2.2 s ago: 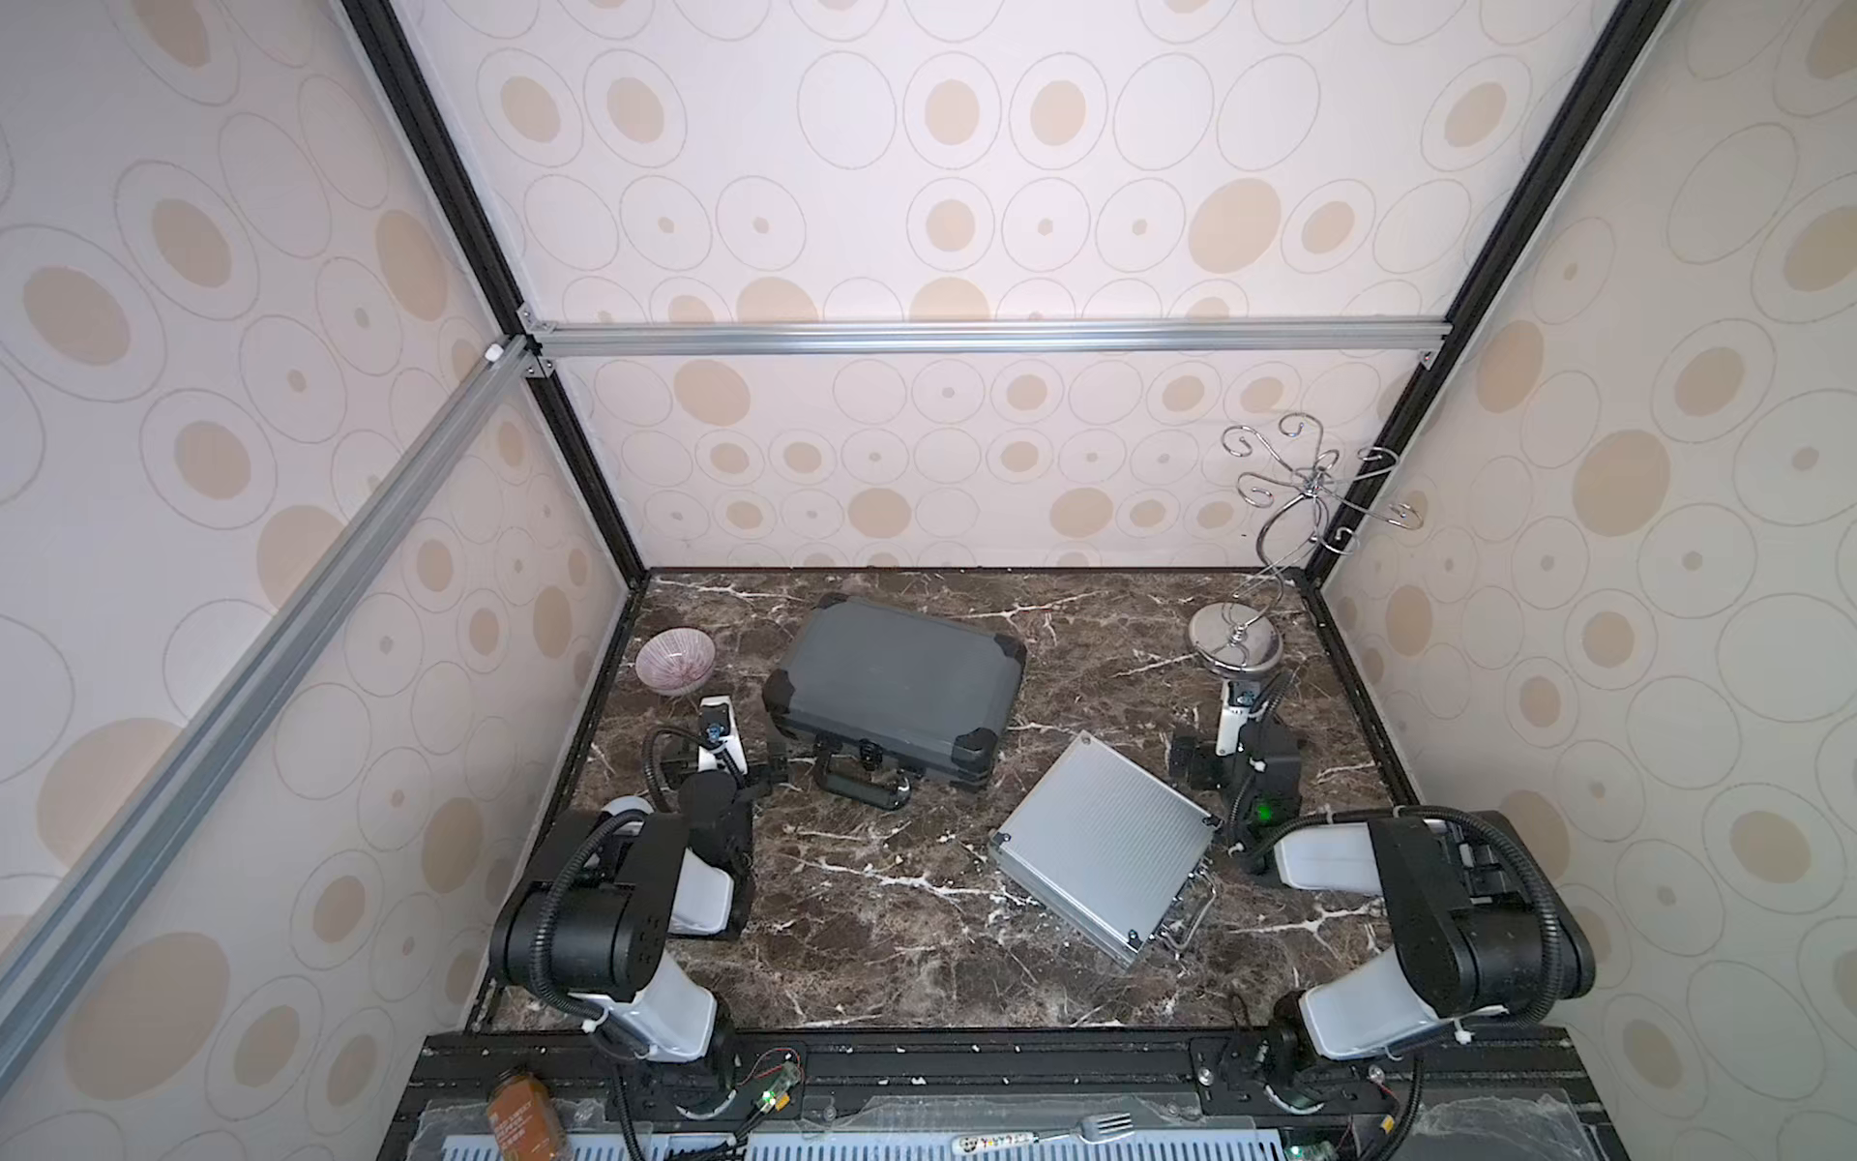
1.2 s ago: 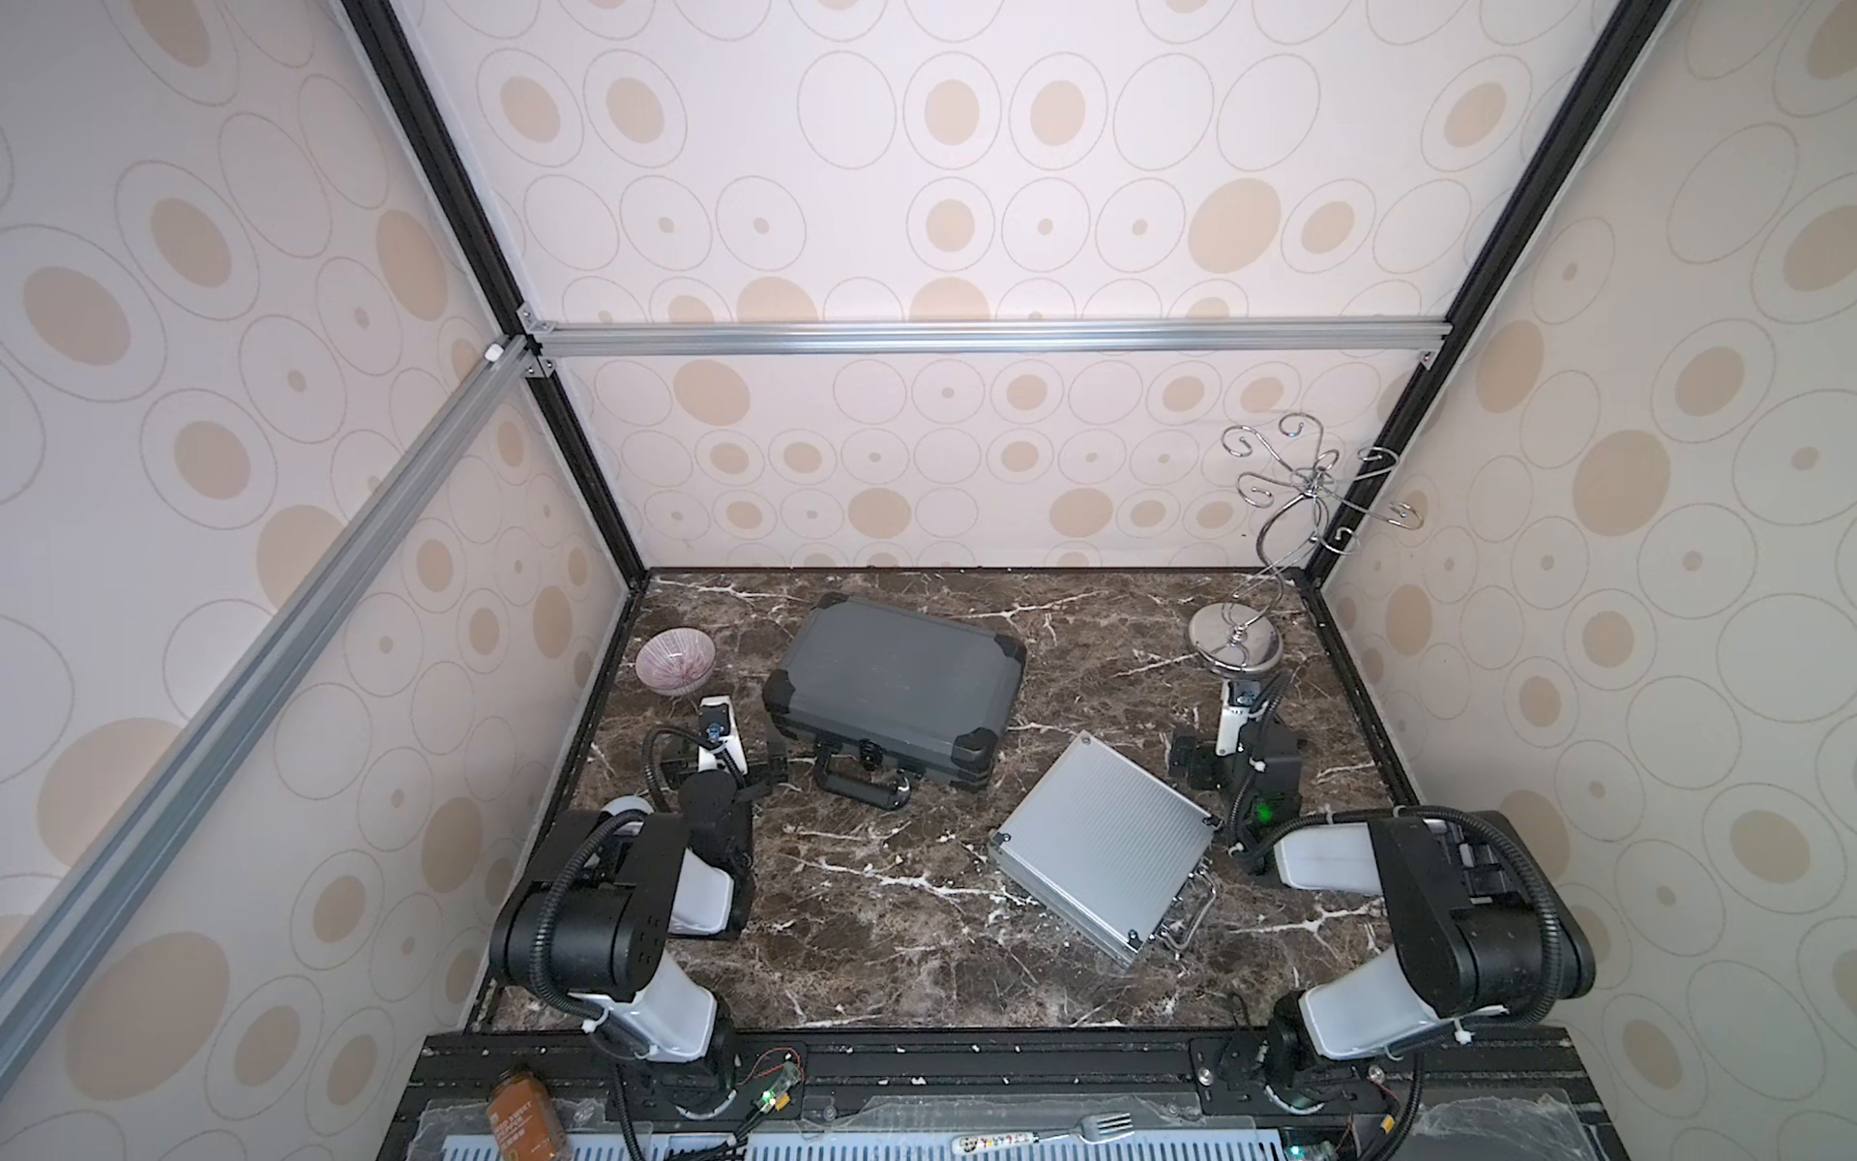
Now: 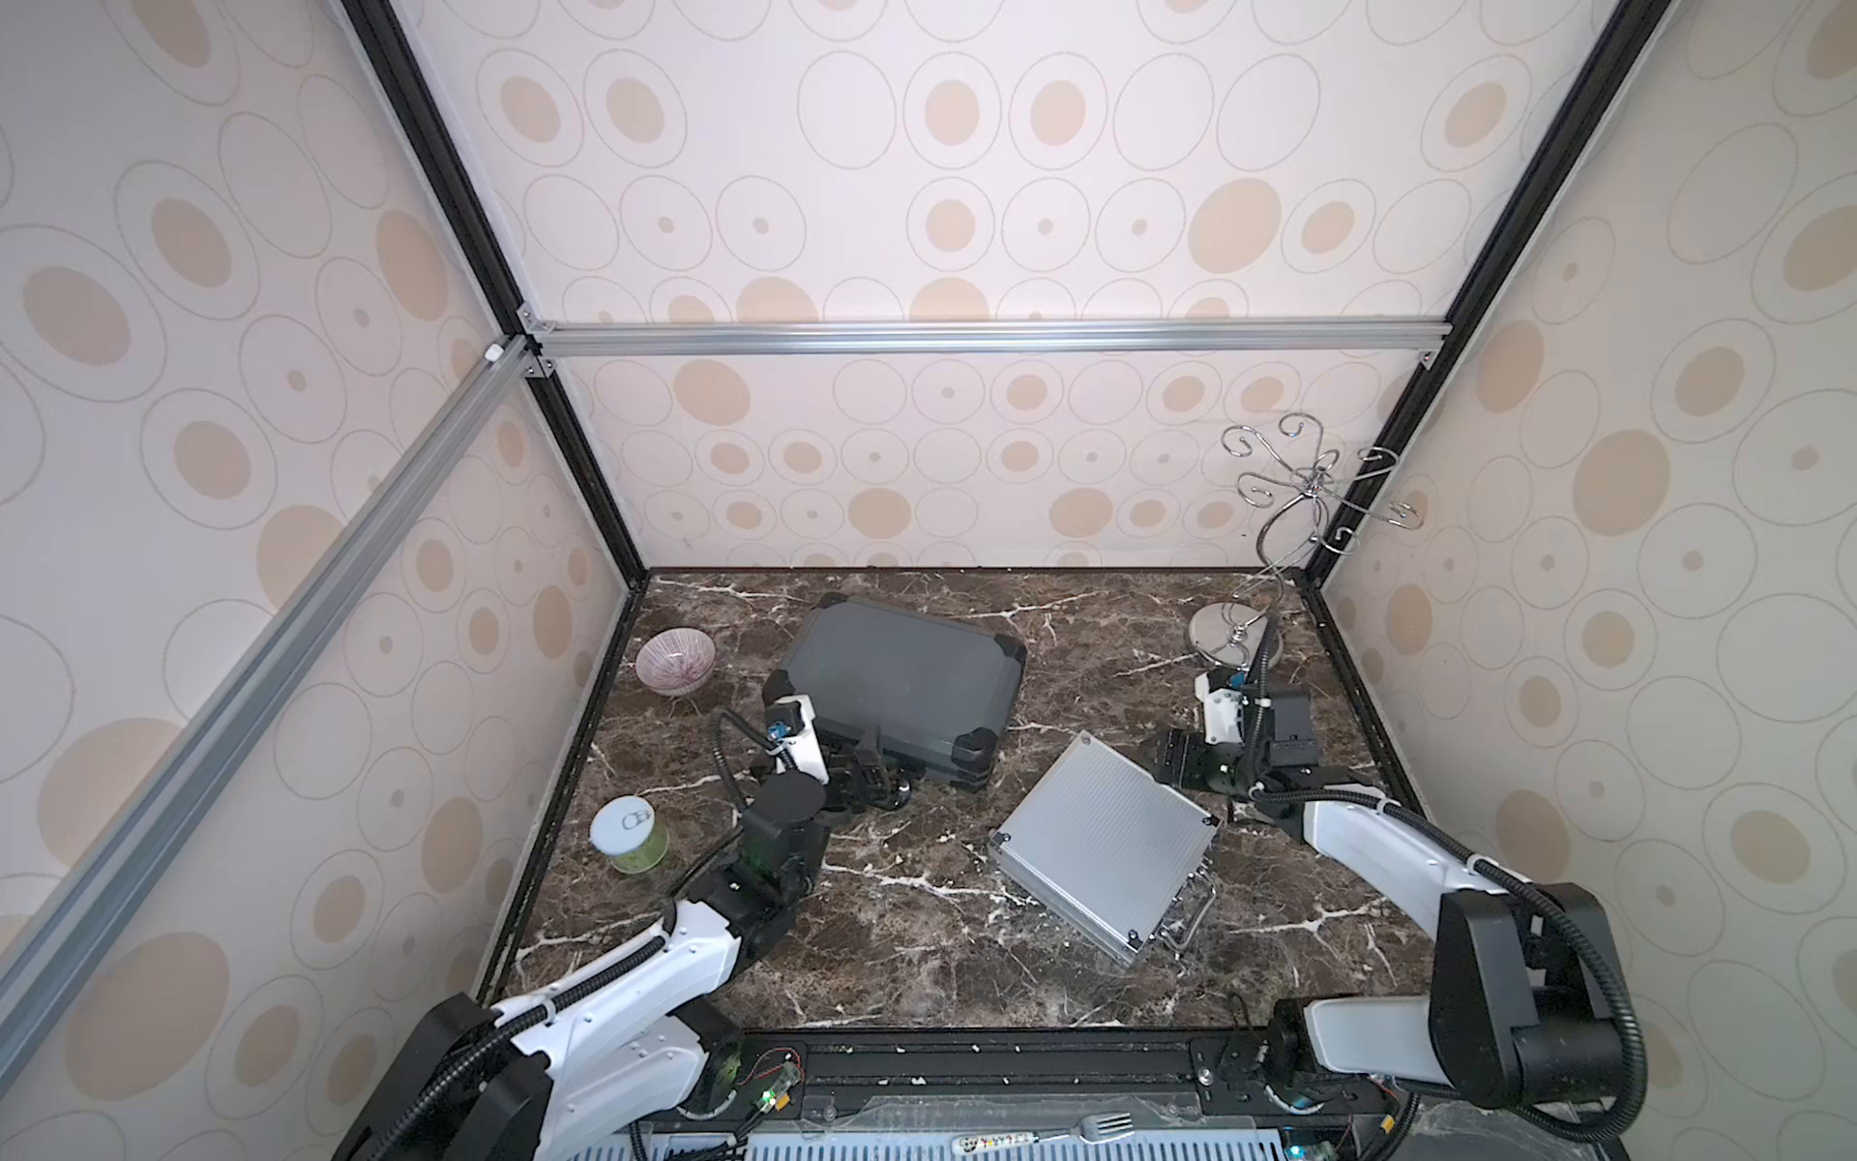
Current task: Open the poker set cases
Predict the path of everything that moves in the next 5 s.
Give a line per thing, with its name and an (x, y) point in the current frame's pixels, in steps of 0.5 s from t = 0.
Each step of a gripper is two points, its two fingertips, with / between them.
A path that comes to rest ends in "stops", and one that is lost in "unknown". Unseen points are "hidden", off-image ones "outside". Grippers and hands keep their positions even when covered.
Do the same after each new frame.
silver aluminum poker case: (1105, 845) (1105, 845) (1105, 845) (1105, 845) (1109, 824) (1122, 784) (1134, 761) (1139, 756) (1144, 748) stops
robot's left gripper: (800, 733)/(875, 726) (901, 774)/(972, 775) (951, 834)/(1020, 830) (983, 868)/(1048, 853) (1021, 861)/(1081, 841) (1046, 804)/(1101, 781) (1062, 778)/(1117, 757) (1054, 755)/(1110, 737) (1060, 763)/(1116, 744) (1069, 750)/(1123, 731) (1057, 743)/(1111, 725)
robot's right gripper: (1140, 748)/(1185, 758) (1131, 778)/(1175, 788) (1149, 782)/(1200, 797) (1159, 793)/(1215, 815) (1164, 808)/(1220, 836) (1165, 785)/(1217, 815) (1180, 780)/(1228, 816) (1193, 817)/(1234, 856) (1189, 814)/(1226, 855) (1179, 804)/(1208, 843) (1196, 801)/(1233, 846)

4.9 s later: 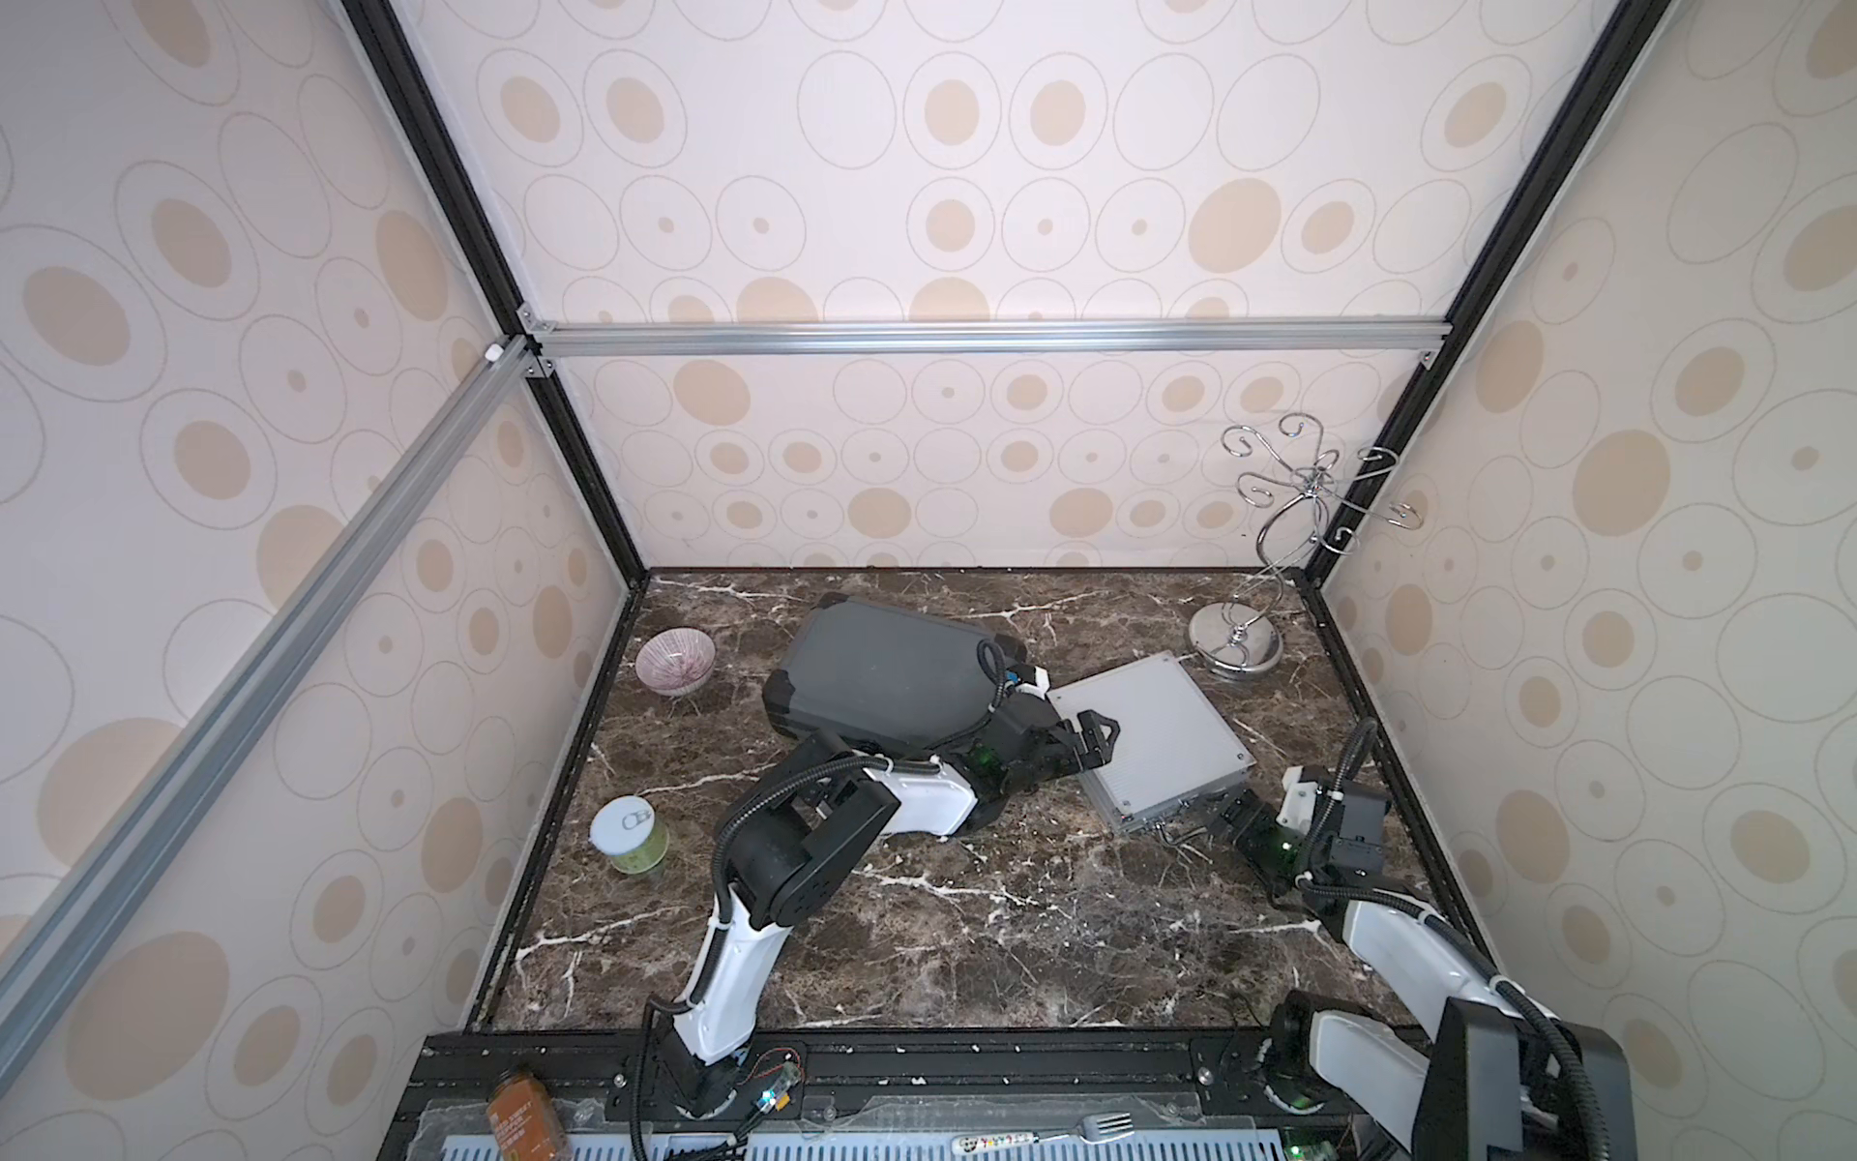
robot's left gripper: (1060, 740)/(1114, 723) (1057, 758)/(1109, 737) (1070, 758)/(1121, 737) (1062, 750)/(1112, 728) (1056, 748)/(1106, 727) (1051, 754)/(1103, 736) (1033, 746)/(1086, 730) (1045, 811)/(1095, 796) (1074, 833)/(1104, 814) (1104, 840)/(1120, 823) (1118, 831)/(1128, 817)
robot's right gripper: (1197, 802)/(1234, 846) (1189, 775)/(1226, 817) (1186, 773)/(1222, 812) (1166, 775)/(1199, 807) (1155, 780)/(1186, 811) (1150, 784)/(1177, 814) (1146, 793)/(1175, 823) stops

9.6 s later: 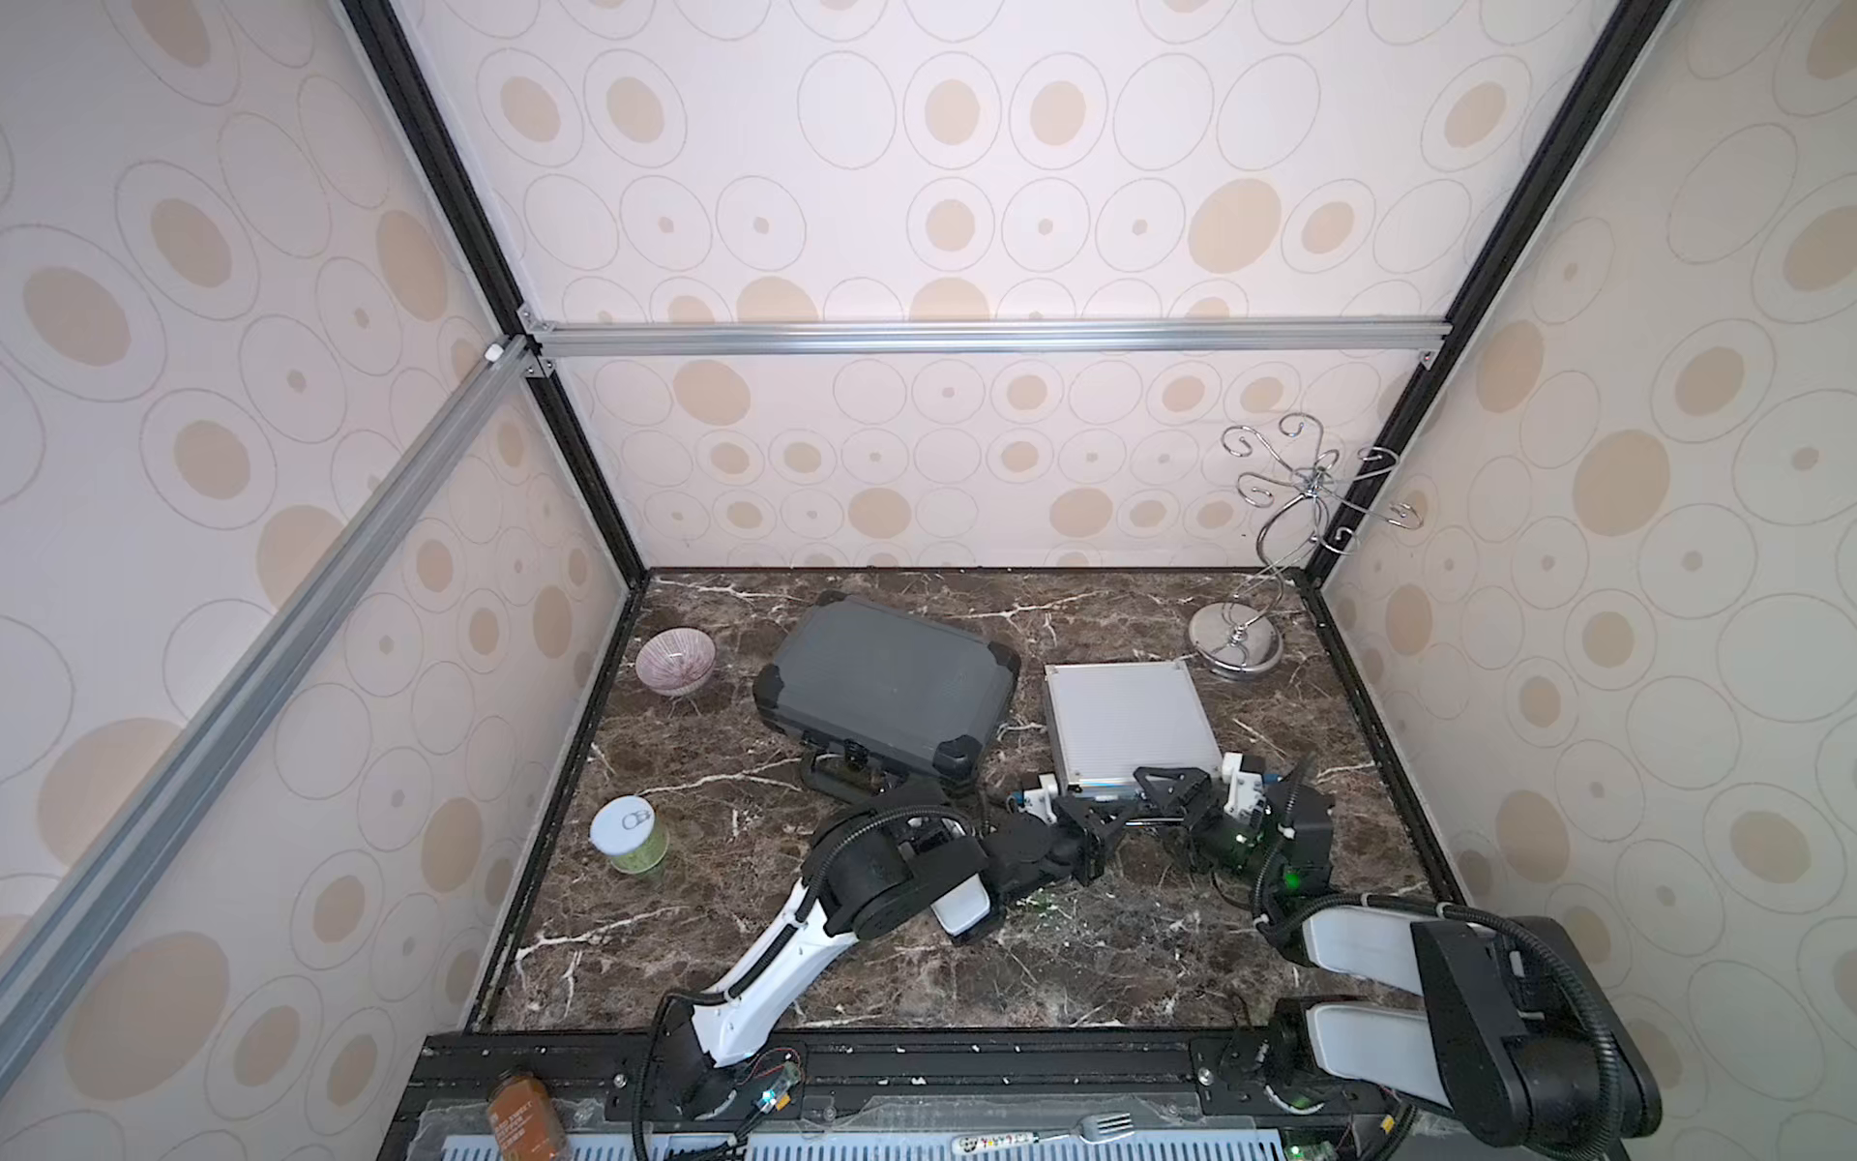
robot's left gripper: (1136, 813)/(1136, 806) (1141, 808)/(1141, 801) (1143, 798)/(1143, 791) (1145, 788)/(1145, 781) (1148, 780)/(1147, 773) (1148, 780)/(1147, 773) (1148, 775)/(1147, 768) stops
robot's right gripper: (1136, 774)/(1146, 817) (1137, 772)/(1146, 815) (1141, 766)/(1148, 809) (1145, 767)/(1155, 811) (1146, 759)/(1153, 801) (1145, 750)/(1150, 790) (1147, 744)/(1148, 784) (1151, 732)/(1144, 770) (1162, 722)/(1149, 759) (1167, 717)/(1150, 755) (1168, 731)/(1157, 771)

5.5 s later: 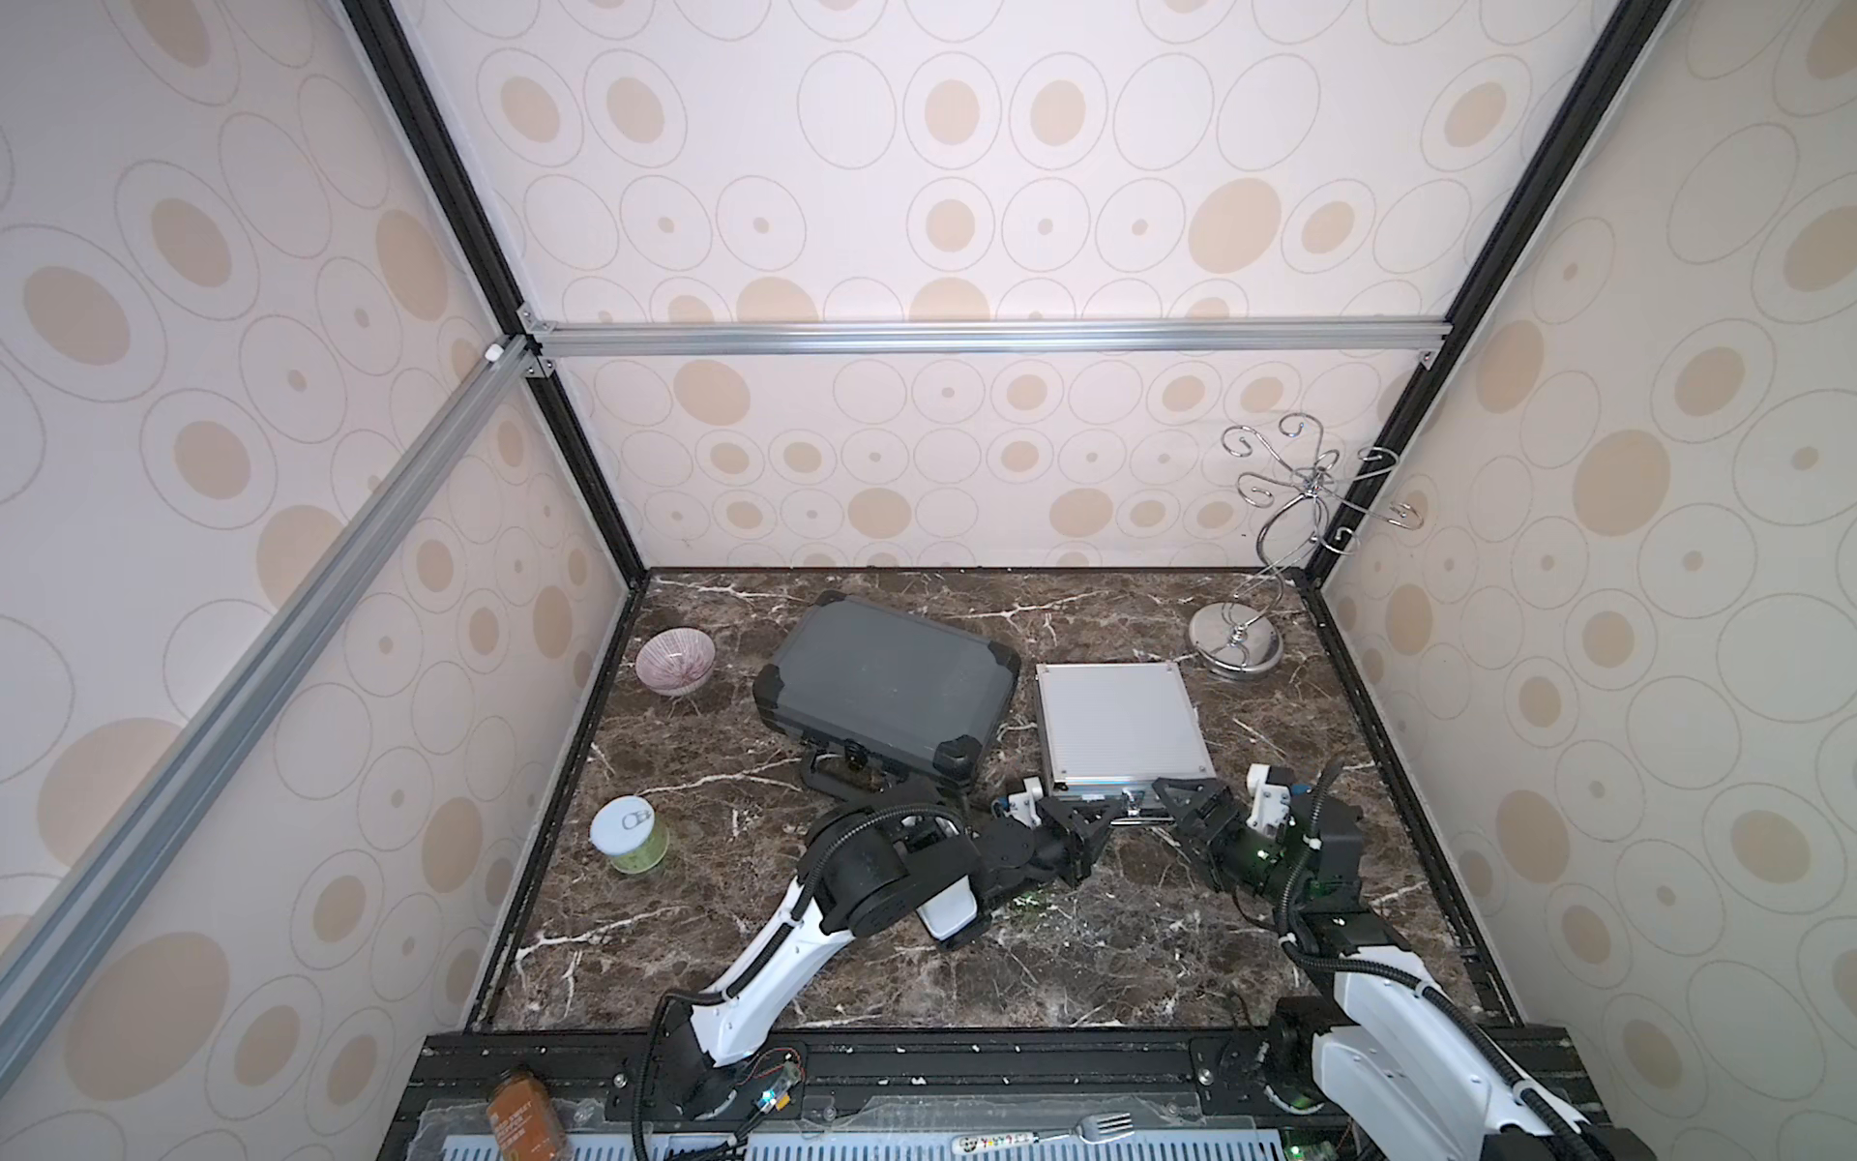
robot's left gripper: (1117, 808)/(1117, 801) (1110, 824)/(1107, 793) (1107, 833)/(1102, 793) (1092, 844)/(1088, 798) (1086, 842)/(1088, 796) (1063, 822)/(1079, 780) (1025, 807)/(1062, 773) (1019, 790)/(1064, 763) (1033, 792)/(1076, 770) stops
robot's right gripper: (1157, 784)/(1173, 830) (1157, 790)/(1187, 830) (1150, 803)/(1184, 840) (1144, 802)/(1177, 835) (1122, 803)/(1157, 831) (1114, 797)/(1149, 823) (1106, 797)/(1142, 821) (1098, 797)/(1136, 818) (1087, 800)/(1127, 817) (1079, 819)/(1122, 826) (1089, 822)/(1144, 829)

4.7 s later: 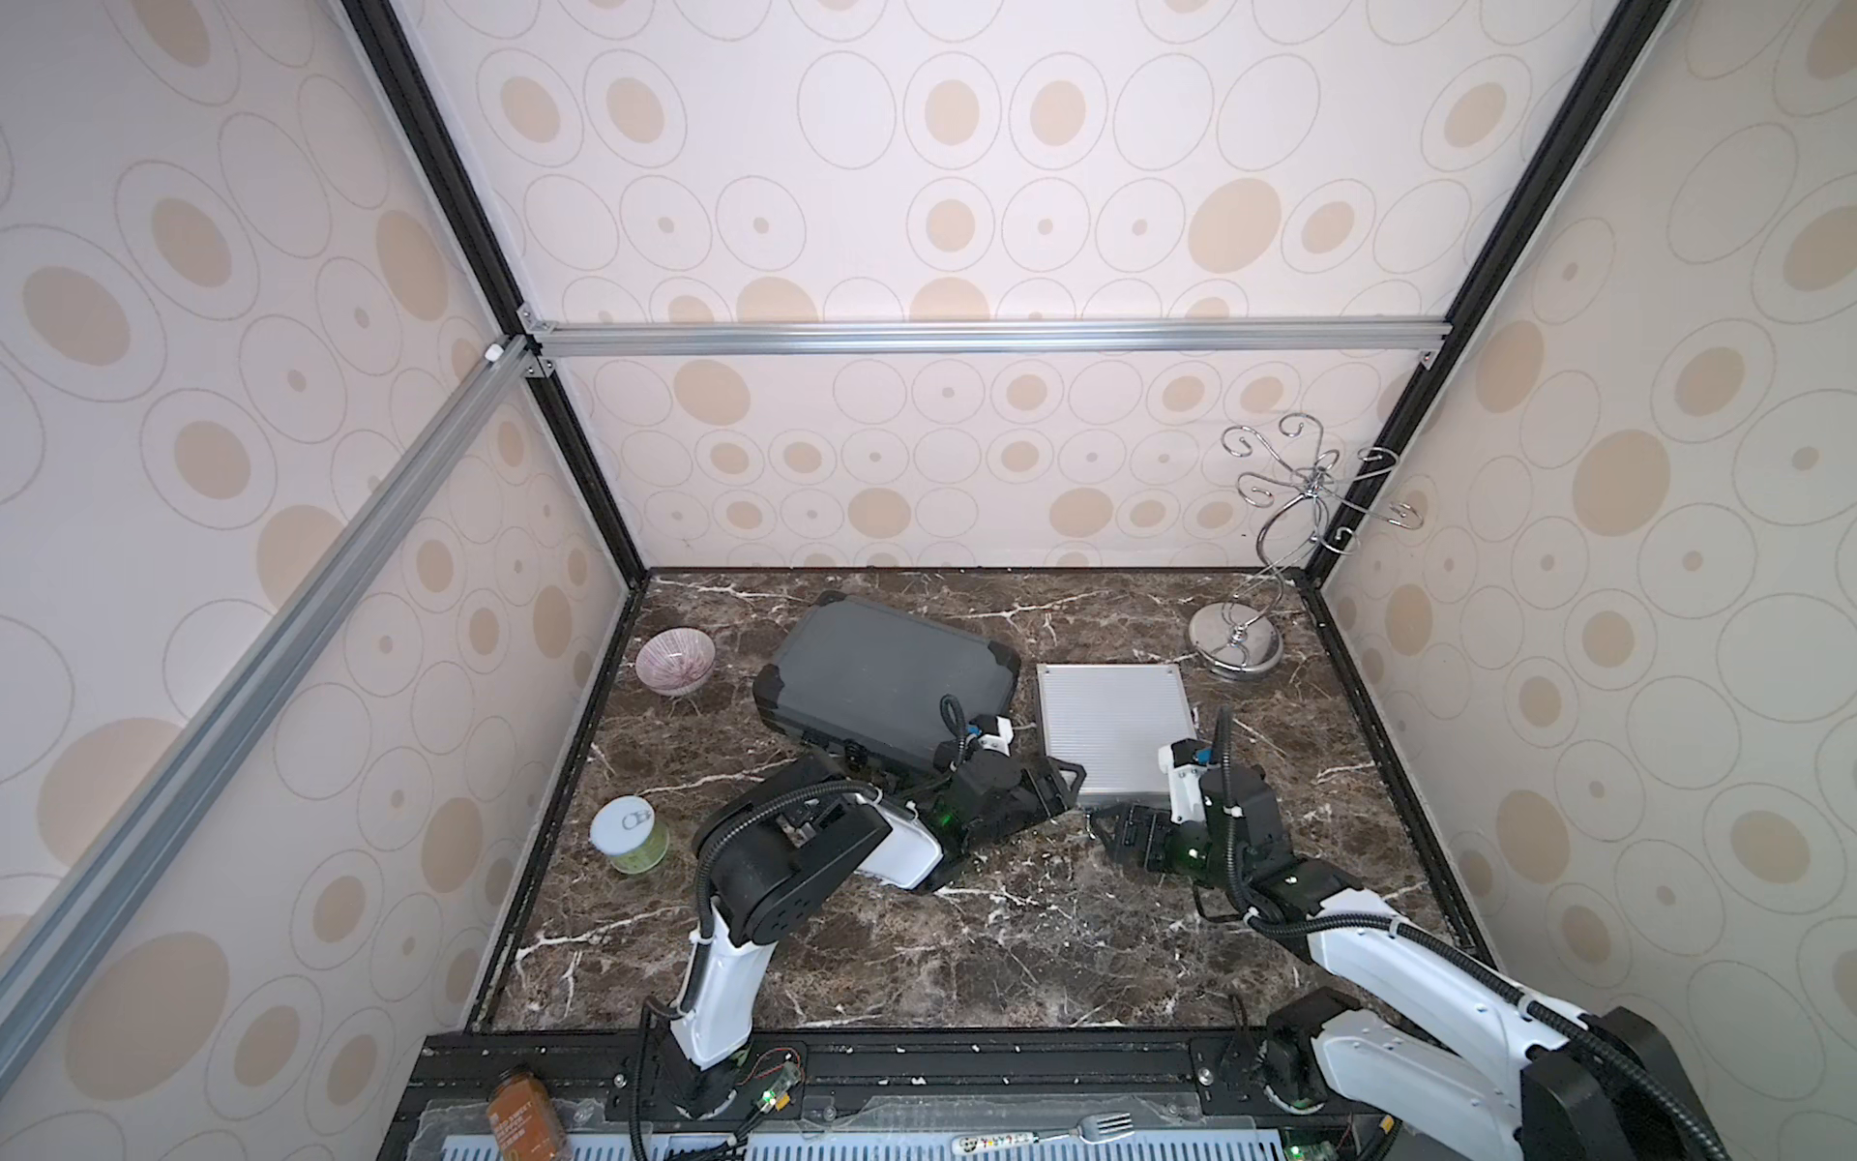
robot's left gripper: (1040, 789)/(1079, 768) (1041, 788)/(1078, 769) (1041, 787)/(1077, 768) (1048, 779)/(1078, 762) (1042, 776)/(1074, 758) (1038, 775)/(1073, 759) (1040, 775)/(1075, 760) (1037, 772)/(1075, 758) (1026, 755)/(1074, 745) (1027, 755)/(1072, 748) (1042, 743)/(1084, 740)

